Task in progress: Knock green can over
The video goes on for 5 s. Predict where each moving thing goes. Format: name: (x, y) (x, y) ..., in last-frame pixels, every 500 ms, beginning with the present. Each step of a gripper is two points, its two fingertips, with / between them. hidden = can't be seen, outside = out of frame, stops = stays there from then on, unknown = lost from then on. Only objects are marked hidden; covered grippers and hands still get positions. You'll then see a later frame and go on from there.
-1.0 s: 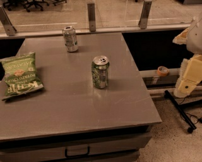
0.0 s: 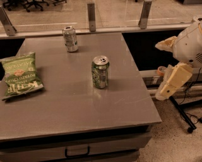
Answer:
green soda can: (101, 72) (101, 72) (101, 72) (101, 72) (101, 72) (100, 72) (100, 71) (96, 69) (89, 65) (85, 69) (86, 73)
robot gripper: (158, 97)/(156, 46) (140, 98)/(141, 51) (130, 96)/(136, 53) (127, 96)/(134, 54) (117, 95)/(127, 56) (107, 92)/(117, 59) (97, 86)/(104, 63) (88, 81)/(93, 65) (84, 75)/(87, 61) (84, 81)/(85, 66) (88, 85)/(87, 70)

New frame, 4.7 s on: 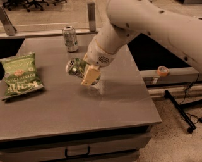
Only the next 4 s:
green soda can: (83, 71) (88, 74) (92, 76) (95, 76) (95, 80) (95, 85) (95, 85) (94, 84) (94, 82)
robot gripper: (83, 84)/(83, 68) (90, 86)/(89, 70) (98, 88)/(95, 72) (101, 88)/(97, 72) (103, 90)/(97, 69) (105, 93)/(97, 64) (106, 93)/(97, 60) (110, 88)/(102, 52) (122, 73)/(115, 34)

